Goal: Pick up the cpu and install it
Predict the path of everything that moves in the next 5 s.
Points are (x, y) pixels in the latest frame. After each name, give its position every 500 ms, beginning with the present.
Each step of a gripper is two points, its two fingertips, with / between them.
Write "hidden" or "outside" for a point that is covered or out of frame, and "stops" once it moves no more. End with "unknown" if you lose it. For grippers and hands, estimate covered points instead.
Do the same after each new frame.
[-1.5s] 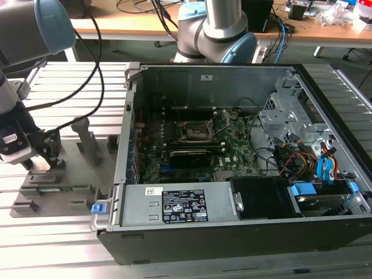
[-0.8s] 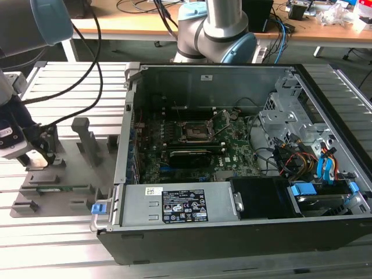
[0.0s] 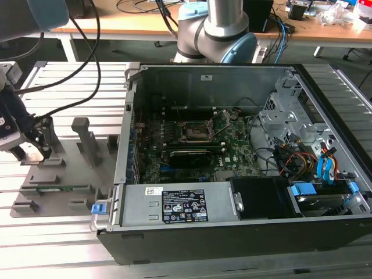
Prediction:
silver square CPU: (33, 153) (28, 148) (24, 142) (19, 135) (13, 127) (7, 119) (3, 115) hidden hidden hidden (0, 78)
gripper: (49, 158)/(26, 160) (45, 152)/(22, 154) (41, 147)/(18, 149) (37, 140)/(12, 142) (33, 134)/(7, 136) (28, 128)/(2, 130) (20, 116)/outside (13, 104)/outside (7, 96)/outside (6, 90)/outside (9, 85)/outside

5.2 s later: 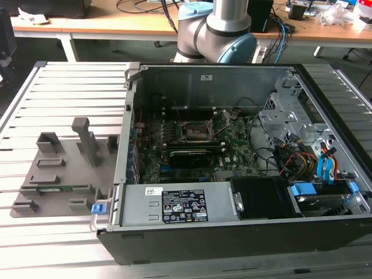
silver square CPU: (0, 78) (0, 74) (1, 71) (4, 71) (6, 71) (25, 71) (44, 71) (64, 71) (84, 71) (96, 71) (113, 71)
gripper: (11, 82)/outside (14, 78)/outside (15, 77)/outside (18, 77)/outside (28, 77)/outside (46, 77)/(17, 78) (62, 77)/(34, 78) (80, 77)/(53, 78) (95, 76)/(68, 78) (110, 76)/(83, 77) (127, 76)/(101, 77)

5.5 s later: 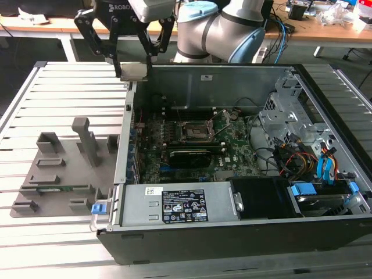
silver square CPU: (134, 71) (149, 71) (167, 71) (180, 72) (190, 74) (197, 78) (203, 82) (210, 87) (219, 92) (223, 95) (227, 97)
gripper: (143, 76)/(117, 77) (162, 76)/(136, 77) (179, 76)/(154, 77) (197, 75)/(172, 77) (200, 77)/(176, 78) (208, 81)/(184, 82) (213, 85)/(190, 86) (221, 91)/(199, 91) (227, 94)/(205, 94) (232, 97)/(211, 97) (237, 100)/(216, 100)

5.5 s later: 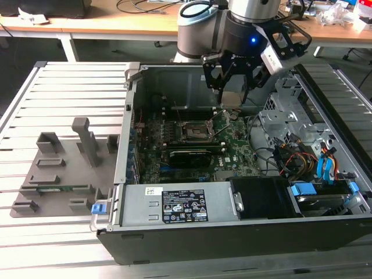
silver square CPU: (231, 100) (235, 102) (234, 104) (230, 105) (225, 106) (221, 112) (220, 114) (220, 114) (220, 114) (216, 114) (209, 114)
gripper: (240, 102)/(219, 102) (244, 104)/(224, 104) (246, 106)/(226, 107) (239, 107)/(219, 107) (233, 107)/(213, 108) (229, 114)/(210, 115) (229, 116)/(210, 117) (229, 116)/(210, 117) (229, 116)/(210, 117) (223, 116)/(204, 117) (217, 116)/(198, 117)

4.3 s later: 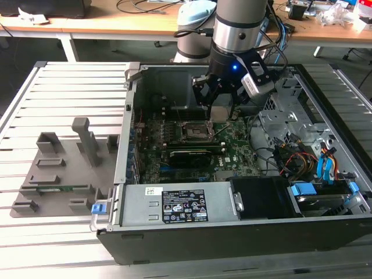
silver square CPU: (219, 114) (210, 114) (209, 114) stops
gripper: (228, 116)/(209, 117) (217, 116)/(199, 117) (217, 116)/(198, 117) (217, 117)/(198, 117) (218, 117)/(198, 117) stops

